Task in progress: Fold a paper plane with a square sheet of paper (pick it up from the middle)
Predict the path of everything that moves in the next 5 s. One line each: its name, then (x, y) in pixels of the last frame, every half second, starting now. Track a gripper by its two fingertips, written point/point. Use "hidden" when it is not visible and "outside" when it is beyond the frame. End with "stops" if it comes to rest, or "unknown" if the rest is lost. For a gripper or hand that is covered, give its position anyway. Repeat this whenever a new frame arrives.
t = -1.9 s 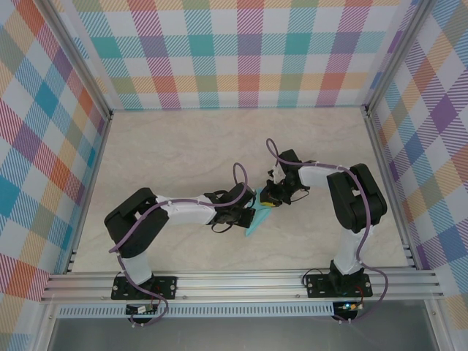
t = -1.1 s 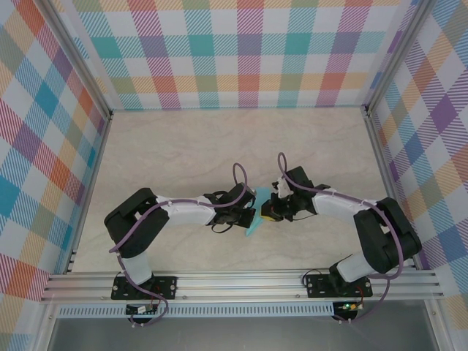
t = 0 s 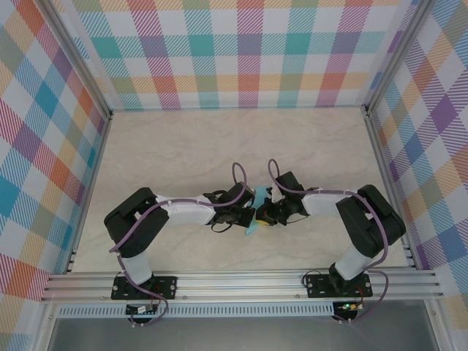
robot's left gripper: (249, 217)/(249, 217) (249, 217)/(249, 217) (249, 217)/(249, 217) (249, 217)/(249, 217) (249, 217)/(249, 217) (246, 216)/(250, 217) (256, 212)/(259, 212) (260, 219)/(262, 219) (257, 223)/(257, 223) (257, 224)/(257, 224) (254, 226)/(254, 226)
robot's right gripper: (255, 220)/(256, 220) (259, 215)/(260, 215) (265, 210)/(265, 210) (265, 211)/(265, 211) (259, 213)/(259, 214) stops

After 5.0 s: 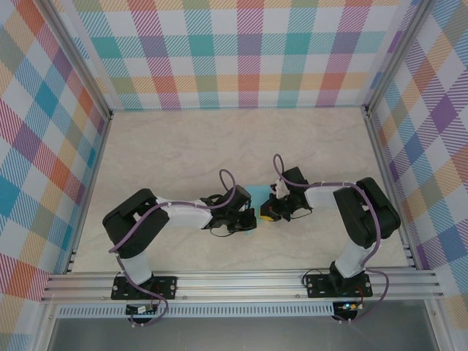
robot's left gripper: (254, 226)/(254, 226) (250, 230)/(250, 230) (249, 227)/(249, 227) (254, 230)/(254, 230) (246, 235)/(246, 235) (250, 220)/(250, 220) stops

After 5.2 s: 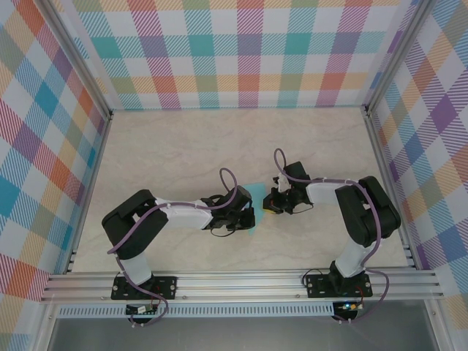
robot's left gripper: (252, 223)/(252, 223) (252, 223)/(252, 223) (251, 224)/(251, 224) (245, 215)/(245, 215) (244, 212)/(244, 212) (243, 215)/(243, 215) (240, 211)/(242, 211) (237, 214)/(245, 215) (239, 226)/(249, 229) (242, 226)/(251, 229) (243, 227)/(245, 227)
robot's right gripper: (263, 208)/(263, 208) (267, 204)/(267, 204) (273, 198)/(274, 199) (271, 210)/(275, 213) (262, 210)/(269, 214) (257, 207)/(262, 210) (256, 209)/(257, 209) stops

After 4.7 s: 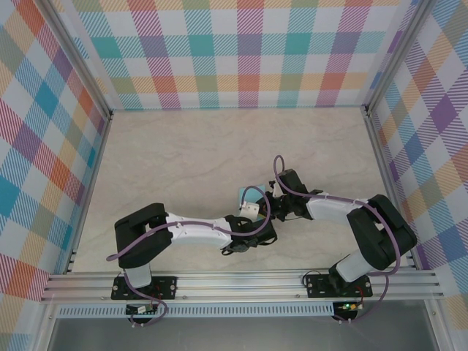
robot's left gripper: (242, 227)/(248, 228) (239, 227)/(241, 228) (235, 226)/(240, 228) (237, 227)/(238, 227) (237, 230)/(237, 230) (235, 228)/(235, 228) (236, 227)/(236, 227) (233, 226)/(233, 226) (234, 224)/(234, 224) (235, 224)/(235, 224) (233, 223)/(239, 222)
robot's right gripper: (254, 211)/(254, 212) (251, 208)/(254, 210) (251, 210)/(252, 210) (251, 210)/(252, 211) (251, 206)/(257, 208) (255, 201)/(261, 203) (247, 211)/(249, 212) (242, 209)/(244, 210) (242, 208)/(244, 209) (238, 206)/(246, 209) (239, 205)/(245, 208)

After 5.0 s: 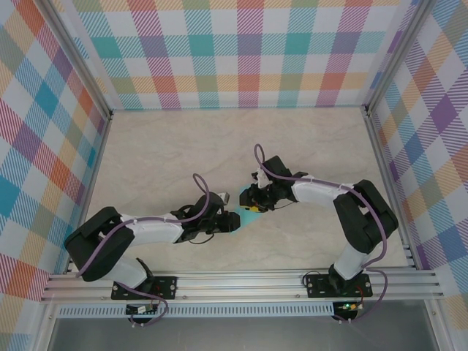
robot's left gripper: (232, 222)/(239, 222) (234, 223)/(242, 226) (232, 222)/(239, 224) (235, 223)/(235, 223) (236, 226)/(236, 226) (239, 224)/(239, 224) (242, 223)/(242, 223) (242, 222)/(242, 222) (242, 222)/(243, 222) stops
robot's right gripper: (239, 206)/(245, 208) (241, 207)/(246, 209) (242, 208)/(246, 210) (242, 208)/(247, 210) (250, 201)/(257, 204) (249, 206)/(252, 207) (242, 204)/(243, 205) stops

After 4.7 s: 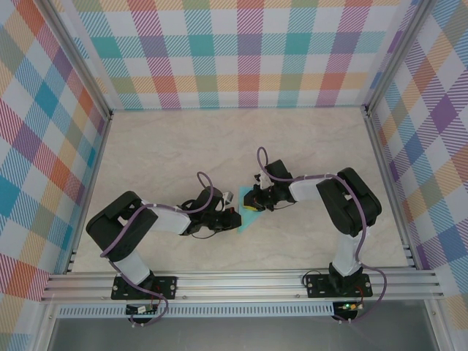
robot's left gripper: (241, 223)/(242, 223) (238, 224)/(241, 223) (240, 225)/(240, 225) (240, 226)/(242, 226) (239, 229)/(240, 229) (239, 229)/(240, 229) (239, 229)/(239, 229) (232, 232)/(234, 232) (244, 218)/(247, 217) (244, 224)/(245, 223) (240, 226)/(242, 226)

